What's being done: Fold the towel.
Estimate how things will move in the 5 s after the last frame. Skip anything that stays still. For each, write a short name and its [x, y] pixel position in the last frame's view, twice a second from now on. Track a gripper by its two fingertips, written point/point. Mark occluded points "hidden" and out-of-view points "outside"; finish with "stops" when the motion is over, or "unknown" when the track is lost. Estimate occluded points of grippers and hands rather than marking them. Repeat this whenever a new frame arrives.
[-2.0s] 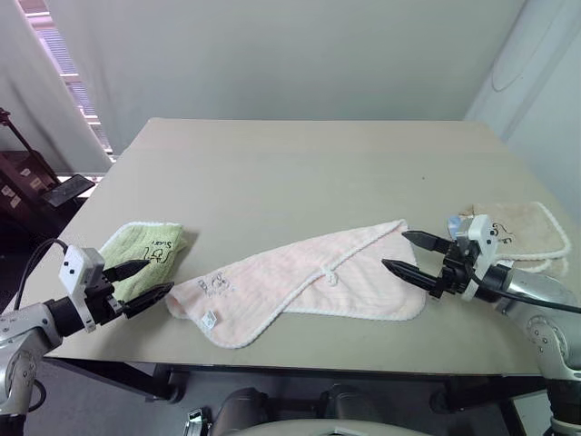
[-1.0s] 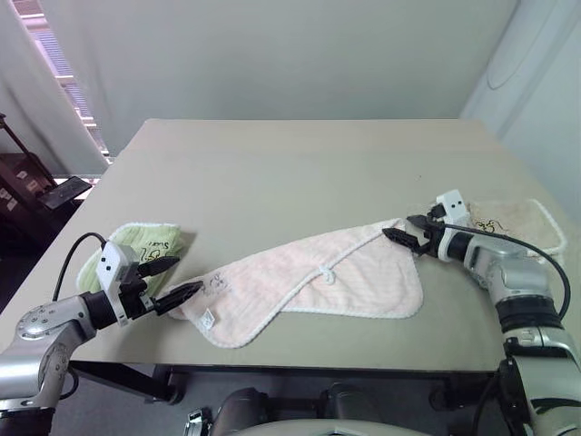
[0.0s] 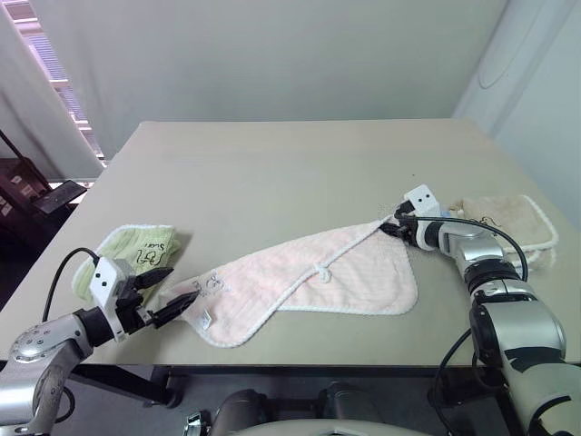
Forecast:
pink towel: [298, 278] [295, 272] [296, 273] [296, 273] [297, 270] [292, 252] [291, 232] [293, 218] [295, 220] [295, 220] [293, 211]
left gripper: [174, 269]/[200, 292] [182, 270]/[203, 302] [217, 305]/[228, 351] [225, 307]/[232, 351] [239, 311]/[244, 358] [239, 312]/[243, 360] [241, 309]/[245, 356] [248, 309]/[252, 346] [249, 325]/[250, 340] [234, 305]/[235, 311] [201, 231]/[203, 235]
right gripper: [393, 216]/[379, 227] [380, 201]/[377, 204] [374, 206]/[371, 209] [379, 207]/[375, 210] [380, 195]/[376, 198] [377, 151]/[374, 155] [372, 108]/[368, 114] [370, 80]/[366, 87] [372, 79]/[367, 86] [376, 83]/[371, 91] [391, 87]/[387, 92]

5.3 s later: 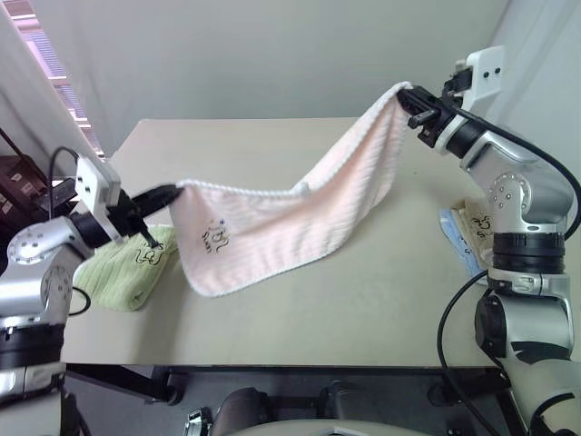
pink towel: [291, 206] [302, 151] [315, 159] [313, 217] [310, 258] [307, 269] [304, 264] [304, 261] [306, 261] [305, 261] [300, 260]
left gripper: [181, 186]/[183, 190] [179, 115]/[181, 120] [192, 132]/[194, 136] [188, 208]/[189, 212] [171, 267]/[173, 272] [166, 261]/[168, 266] [181, 237]/[182, 241] [185, 220]/[196, 230] [178, 190]/[203, 211] [223, 221]/[242, 250] [249, 243]/[263, 277]
right gripper: [400, 89]/[397, 94] [431, 79]/[428, 83] [444, 124]/[441, 128] [443, 211]/[440, 214] [450, 271]/[447, 275] [439, 268]/[435, 272] [416, 247]/[413, 250] [415, 232]/[401, 237] [428, 208]/[401, 212] [431, 253]/[426, 271] [419, 263]/[424, 288]

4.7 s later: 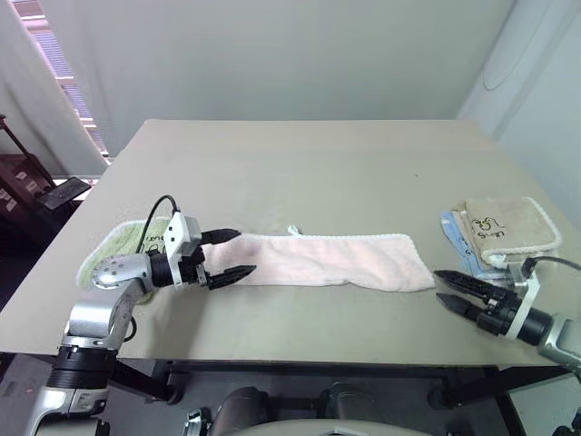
pink towel: [304, 261] [298, 260] [298, 260] [343, 271] [327, 267] [308, 268] [300, 270] stops
left gripper: [241, 233]/[257, 266] [254, 249]/[267, 284] [251, 249]/[267, 282] [250, 252]/[265, 285] [251, 253]/[266, 287] [249, 255]/[265, 288] [244, 253]/[261, 286] [253, 213]/[269, 237] [327, 258]/[329, 261] [305, 255]/[312, 269] [271, 233]/[285, 261]
right gripper: [433, 272]/[436, 294] [410, 258]/[417, 284] [392, 255]/[398, 263] [440, 278]/[446, 284] [398, 268]/[403, 273] [354, 271]/[358, 275] [326, 275]/[330, 279] [351, 218]/[338, 234] [350, 236]/[348, 239] [337, 247]/[334, 250] [332, 237]/[330, 241]

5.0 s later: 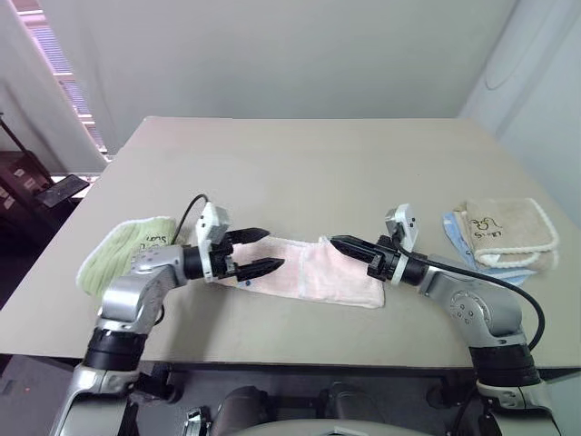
pink towel: [299, 270] [298, 270] [299, 270] [304, 270] [310, 270] [309, 270] [310, 268] [323, 264] [340, 264] stops
left gripper: [271, 233]/[285, 261] [216, 248]/[233, 252] [202, 278]/[210, 274] [204, 272]/[217, 258] [219, 265]/[233, 249] [233, 265]/[237, 261] [242, 249]/[245, 246] [281, 235]/[284, 233] [353, 256]/[355, 254] [380, 267]/[384, 271] [360, 226]/[372, 261]
right gripper: [332, 237]/[330, 241] [326, 227]/[324, 230] [329, 222]/[327, 225] [337, 221]/[335, 224] [346, 217]/[343, 220] [350, 216]/[347, 219] [358, 216]/[355, 220] [379, 225]/[377, 228] [406, 250]/[404, 253] [416, 253]/[414, 256] [418, 235]/[415, 239]

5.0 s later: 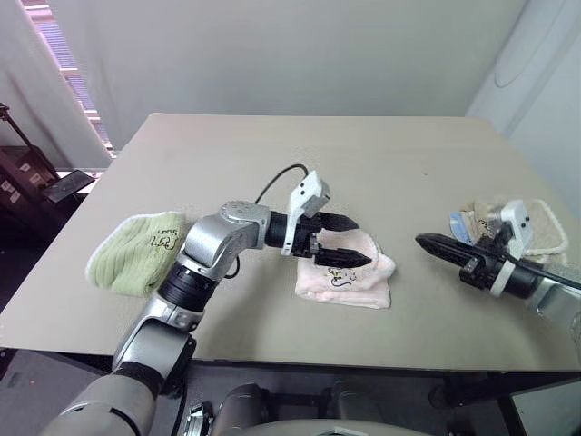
pink towel: [343, 267] [346, 267] [344, 269] [341, 268] [344, 268] [343, 268] [345, 268] [352, 269] [365, 271] [369, 271] [330, 220]
left gripper: [360, 226]/[372, 261] [327, 241]/[329, 247] [334, 264]/[336, 270] [324, 244]/[329, 261] [288, 232]/[301, 257] [293, 259]/[310, 269] [303, 273]/[317, 273] [322, 274]/[342, 266] [342, 275]/[363, 268] [354, 275]/[361, 273] [322, 217]/[326, 214]
right gripper: [418, 235]/[415, 239] [370, 231]/[368, 235] [350, 265]/[347, 269] [357, 250]/[350, 258] [397, 239]/[380, 251] [385, 254]/[393, 263] [388, 259]/[397, 270] [394, 261]/[402, 272] [402, 264]/[413, 276] [423, 250]/[428, 260] [416, 243]/[421, 252]

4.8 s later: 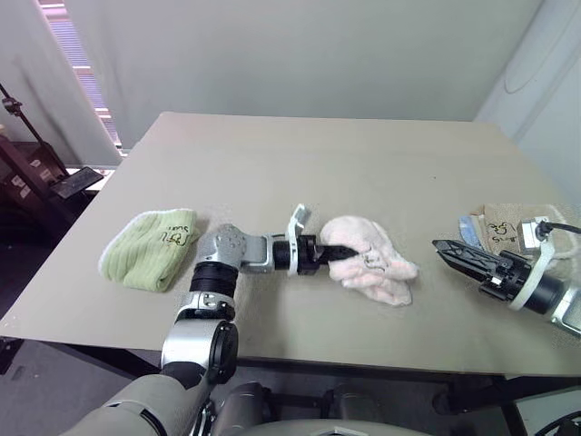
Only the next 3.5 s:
pink towel: [367, 260] [276, 160] [179, 206] [113, 211] [111, 200] [126, 236] [127, 241] [125, 247]
left gripper: [355, 254]/[360, 253] [273, 162]/[276, 157] [181, 208]/[181, 203] [119, 215]/[118, 209] [115, 206]/[115, 201] [124, 247]/[128, 240] [117, 259]/[133, 256] [123, 255]/[153, 263]
right gripper: [432, 242]/[437, 252] [392, 244]/[399, 252] [364, 243]/[360, 250] [347, 247]/[336, 255] [351, 254]/[339, 264] [359, 253]/[345, 264] [364, 246]/[350, 259] [375, 232]/[359, 248]

